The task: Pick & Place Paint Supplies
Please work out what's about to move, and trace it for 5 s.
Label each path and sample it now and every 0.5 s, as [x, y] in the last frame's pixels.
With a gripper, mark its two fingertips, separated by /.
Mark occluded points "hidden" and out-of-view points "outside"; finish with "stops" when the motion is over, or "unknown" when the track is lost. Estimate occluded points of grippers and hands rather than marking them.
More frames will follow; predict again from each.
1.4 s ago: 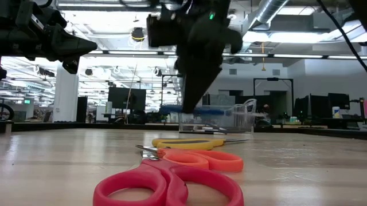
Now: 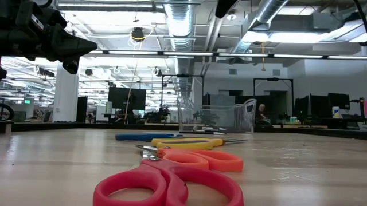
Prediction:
blue scissors: [158, 137] [158, 137] [158, 137] [158, 137] [158, 137] [158, 137] [154, 137] [151, 137] [153, 136] [150, 137] [150, 138]
yellow scissors: [196, 143] [196, 143] [196, 143] [196, 143] [196, 143] [196, 143] [196, 143] [196, 143] [196, 143] [202, 144] [204, 144]
robot's right gripper: [218, 20]/[218, 20] [232, 39]/[232, 39] [207, 65]/[208, 67] [180, 80]/[186, 87] [182, 93]/[188, 98] [179, 108]/[184, 112] [174, 121]/[180, 123] [181, 150]/[185, 149] [186, 145]/[187, 145] [181, 120]/[181, 120] [186, 107]/[187, 107]

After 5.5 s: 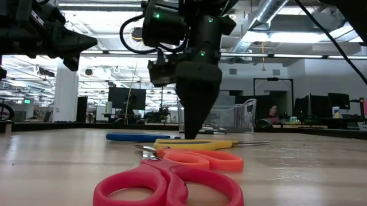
blue scissors: [150, 138] [152, 137] [157, 138] [156, 138] [156, 138] [174, 139] [188, 137] [200, 136] [204, 136] stops
robot's right gripper: [190, 145]/[191, 143] [199, 152]/[199, 152] [200, 129]/[200, 129] [180, 115]/[180, 115] [125, 112]/[130, 114] [153, 149]/[154, 147] [169, 140]/[169, 140] [208, 121]/[206, 121] [204, 139]/[202, 136] [211, 144]/[211, 143] [210, 142]/[210, 142]

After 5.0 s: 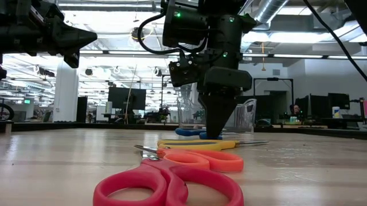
blue scissors: [204, 134] [204, 124] [235, 33] hidden hidden hidden hidden hidden hidden hidden hidden
robot's right gripper: [210, 142]/[210, 142] [208, 129]/[208, 129] [243, 31]/[241, 33] outside outside outside outside outside outside outside outside

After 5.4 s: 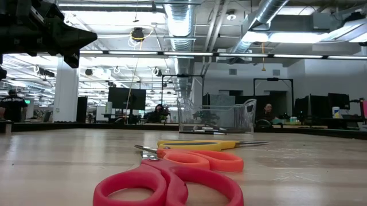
yellow scissors: [205, 144] [205, 144] [205, 144] [205, 144] [205, 144] [205, 144] [204, 144] [201, 143] [195, 138] [190, 132] [191, 101]
robot's left gripper: [97, 37]/[97, 37] [97, 38]/[97, 38] [97, 38]/[97, 38] [97, 38]/[97, 38] [97, 38]/[97, 38] [97, 38]/[97, 38] [98, 41]/[98, 41] [100, 51]/[100, 51] [101, 59]/[101, 59] [101, 61]/[101, 61] [101, 62]/[101, 62]
robot's right gripper: outside outside outside outside outside [213, 40]/[208, 44] [230, 144]/[211, 141] [235, 161]/[226, 157] [229, 160]/[227, 159] [220, 144]/[217, 144] [219, 108]/[217, 109]

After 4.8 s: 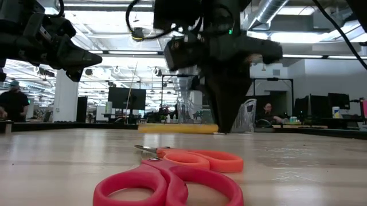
yellow scissors: [187, 129] [214, 66] [304, 42] [361, 55] hidden hidden hidden hidden hidden hidden hidden
robot's right gripper: [221, 130]/[219, 130] [243, 70]/[241, 71] [355, 38]/[354, 41] outside outside outside outside outside outside [275, 59]/[281, 66] [238, 120]/[243, 120]

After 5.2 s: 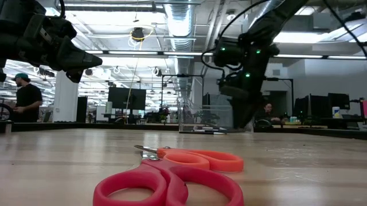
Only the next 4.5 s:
black-handled paintbrush: [203, 133] [203, 133] [203, 133] [203, 133] [203, 133] [201, 133] [196, 134] [186, 134] [181, 134] [170, 134]
robot's right gripper: [234, 126]/[240, 126] [220, 132]/[225, 131] [220, 132]/[224, 130] [228, 117]/[228, 117] [225, 123]/[225, 123] [219, 135]/[219, 135] [218, 123]/[218, 123] [197, 103]/[201, 103] [187, 133]/[196, 131] [188, 143]/[188, 143]

